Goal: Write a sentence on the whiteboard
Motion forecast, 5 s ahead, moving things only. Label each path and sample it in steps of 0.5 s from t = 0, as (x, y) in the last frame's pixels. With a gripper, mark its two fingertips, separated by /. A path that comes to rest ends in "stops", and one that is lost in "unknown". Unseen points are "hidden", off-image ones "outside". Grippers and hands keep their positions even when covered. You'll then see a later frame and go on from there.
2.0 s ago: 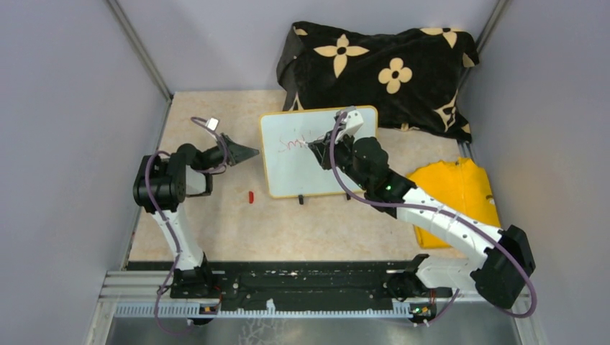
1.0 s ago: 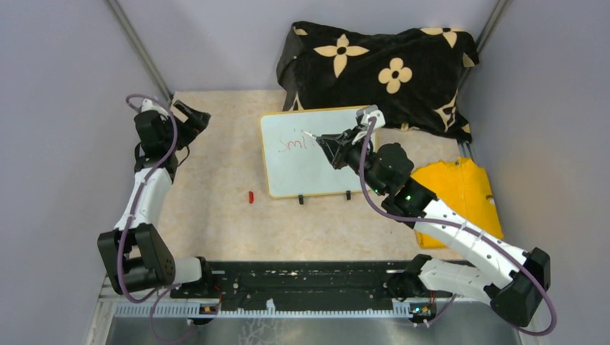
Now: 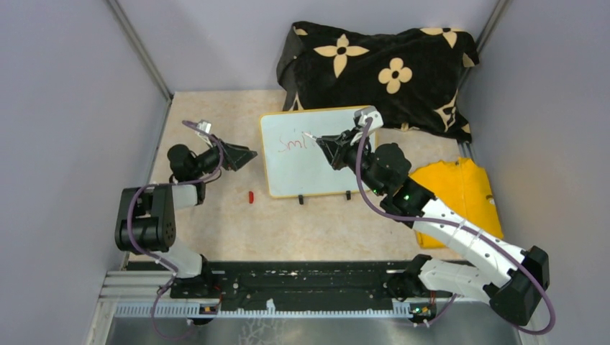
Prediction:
robot's left gripper: (248, 148)/(256, 152) (267, 157)/(269, 163) (270, 163)/(272, 167) stops

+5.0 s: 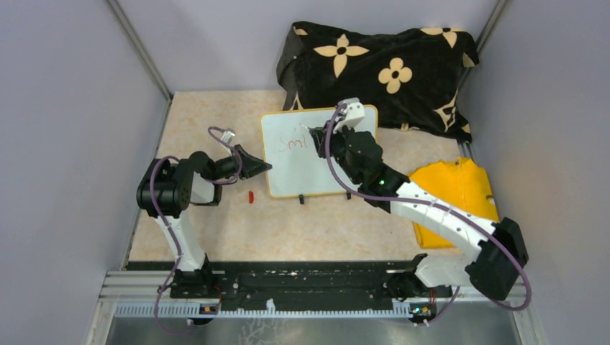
white marker with red ink: (309, 130) (341, 161) (344, 156) (344, 153) (344, 150) (339, 154) (327, 163) (315, 173) (301, 172) (297, 172) (293, 171)
robot's right gripper: (312, 129)/(315, 129) (343, 160)/(345, 160) (346, 156)/(349, 156) (346, 150)/(348, 150) (345, 148)/(348, 148) (342, 152)/(345, 152) (339, 148)/(341, 148) (314, 179)/(316, 178) (301, 173)/(303, 172) (296, 173)/(298, 172) (294, 173)/(297, 172)

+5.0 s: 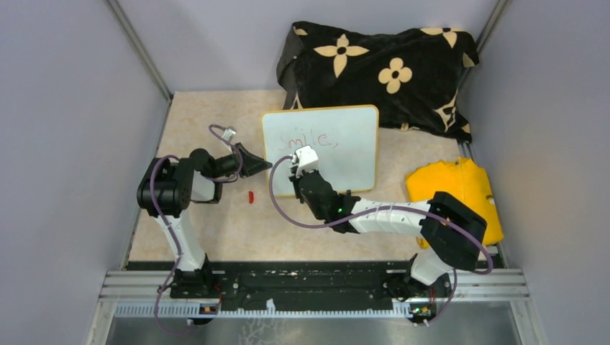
white marker with red ink: (293, 171) (292, 173) (293, 175) (294, 177) (291, 177) (288, 175) (300, 171) (301, 168) stops
robot's right gripper: (294, 173)/(296, 172) (291, 172)/(293, 171) (292, 178)/(295, 177) (299, 181)/(301, 181) (294, 183)/(297, 182) (289, 181)/(291, 180) (302, 169)/(305, 168) (303, 171)/(305, 170) (304, 168)/(306, 167) (305, 174)/(308, 173) (309, 179)/(311, 178)

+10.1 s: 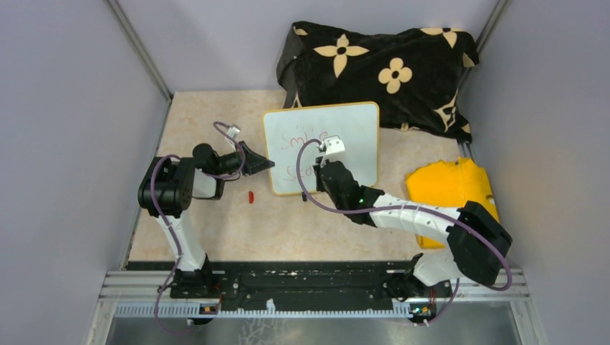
white marker with red ink: (315, 164) (317, 166) (320, 169) (321, 166) (320, 164) (323, 165) (327, 164) (328, 159) (328, 165) (321, 174) (322, 172)
robot's right gripper: (317, 168)/(320, 168) (317, 169)/(320, 168) (322, 176)/(324, 175) (321, 170)/(324, 169) (321, 167)/(324, 167) (325, 173)/(327, 172) (327, 169)/(330, 168) (330, 162)/(332, 162) (328, 168)/(331, 168) (323, 180)/(325, 179) (310, 181)/(313, 181)

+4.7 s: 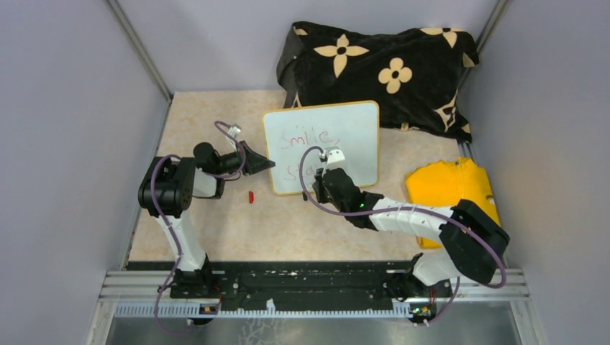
white marker with red ink: (315, 177) (328, 168) (340, 164) (340, 163) (339, 161) (340, 163) (344, 168) (346, 172) (346, 163) stops
robot's right gripper: (315, 184)/(318, 183) (319, 174)/(322, 173) (345, 162)/(348, 162) (340, 164)/(343, 164) (340, 161)/(343, 161) (340, 160)/(343, 160) (345, 171)/(347, 171) (347, 176)/(349, 176) (347, 163)/(349, 162) stops

